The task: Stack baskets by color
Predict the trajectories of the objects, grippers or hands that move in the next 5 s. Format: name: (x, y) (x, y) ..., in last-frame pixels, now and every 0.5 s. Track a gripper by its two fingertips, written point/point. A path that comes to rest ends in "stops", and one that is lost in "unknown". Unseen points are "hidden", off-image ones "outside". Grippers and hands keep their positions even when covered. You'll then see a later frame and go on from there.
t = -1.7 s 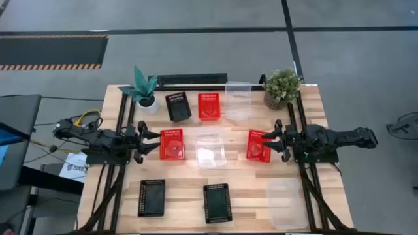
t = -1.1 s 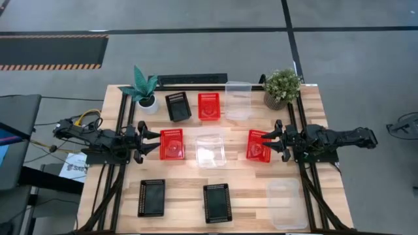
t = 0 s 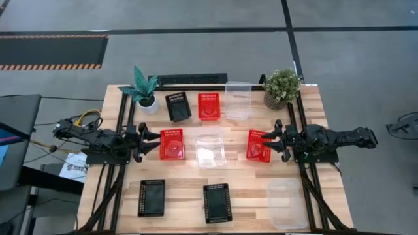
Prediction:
black basket: (152, 198) (152, 198) (152, 198) (152, 198) (152, 198) (152, 198) (152, 198) (153, 198) (154, 199) (168, 188) (176, 149)
robot's left gripper: (162, 137)/(161, 144) (162, 133)/(161, 137) (159, 125)/(159, 127) (155, 126)/(151, 126) (162, 157)/(162, 159) (141, 191)/(148, 194) (133, 190)/(141, 191) (137, 194)/(145, 195) (145, 196)/(145, 196) (159, 190)/(159, 190) (167, 146)/(167, 146)
robot's right gripper: (263, 143)/(262, 137) (263, 141)/(262, 135) (264, 136)/(263, 131) stops

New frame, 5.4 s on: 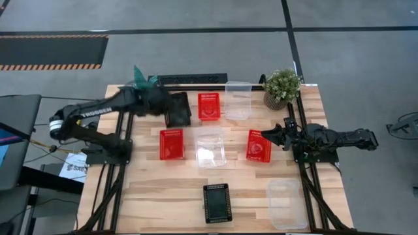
black basket: (177, 110) (177, 100) (177, 101) (177, 101) (177, 102) (178, 105) stops
robot's left gripper: (166, 107)/(166, 107) (171, 97)/(171, 97) (165, 100)/(165, 100) (167, 100)/(167, 100) (167, 101)/(167, 101) (169, 105)/(169, 105) (170, 105)/(171, 105) (173, 106)/(177, 105) (187, 126)/(191, 128) (184, 158)/(189, 160) (180, 172)/(186, 173)

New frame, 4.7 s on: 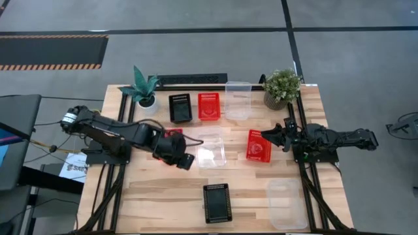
black basket: (217, 203) (217, 203) (217, 203) (217, 203) (217, 203) (217, 204) (218, 204) (223, 203) (225, 192) (204, 148) (183, 101)
robot's left gripper: (182, 163)/(188, 165) (181, 175)/(186, 175) (190, 185)/(196, 186) (198, 196)/(204, 196) (203, 196)/(209, 196) (203, 190)/(206, 189) (207, 189)/(207, 189) (215, 187)/(215, 187) (220, 180)/(220, 180) (192, 131)/(192, 131) (171, 88)/(171, 88)

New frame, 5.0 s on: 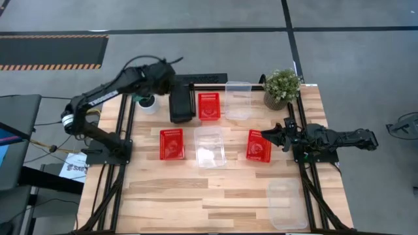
robot's left gripper: (171, 88)/(171, 88) (174, 86)/(174, 86) (170, 88)/(170, 88) (170, 88)/(170, 88) (173, 93)/(173, 93) (172, 92)/(172, 92) (172, 94)/(172, 94) (172, 95)/(173, 95) (171, 93)/(176, 92) (174, 104)/(174, 104) (176, 102)/(176, 102)

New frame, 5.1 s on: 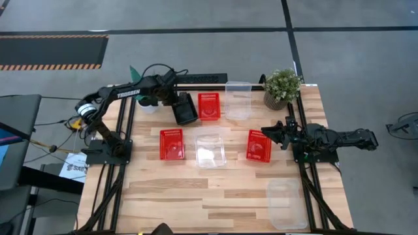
robot's left gripper: (176, 104)/(176, 104) (172, 101)/(172, 101) (176, 89)/(176, 89) (186, 92)/(186, 92) (187, 86)/(187, 86) (191, 75)/(191, 75) (192, 75)/(193, 75) (192, 76)/(194, 76) (192, 78)/(193, 78) (194, 91)/(195, 91) (198, 105)/(200, 106)
robot's right gripper: (263, 132)/(262, 129) (263, 132)/(262, 129) (263, 132)/(262, 129) (263, 132)/(262, 129) (263, 130)/(262, 128) (267, 121)/(266, 120) (261, 131)/(262, 131) (269, 146)/(273, 146) (268, 150)/(276, 149) (258, 149)/(265, 147) (264, 145)/(271, 144)

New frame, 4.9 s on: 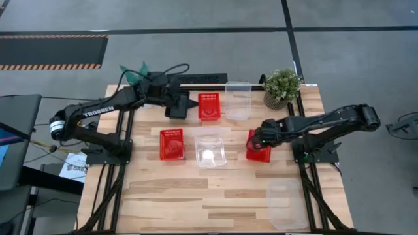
red basket: (259, 146) (259, 146) (255, 144) (248, 141) (247, 140) (247, 140) (246, 141) (246, 142) (251, 138) (244, 117) (222, 92)
robot's left gripper: (197, 102)/(199, 103) (195, 128)/(198, 129) (196, 143)/(198, 145) (204, 131)/(207, 132) (232, 127)/(236, 131) (238, 126)/(245, 133) (234, 132)/(240, 140) (231, 136)/(234, 139) (238, 138)/(238, 138) (240, 117)/(240, 117) (211, 86)/(211, 86)
robot's right gripper: (261, 145)/(267, 144) (274, 151)/(280, 149) (270, 156)/(275, 154) (256, 151)/(260, 149) (265, 164)/(269, 162) (268, 166)/(273, 165) stops

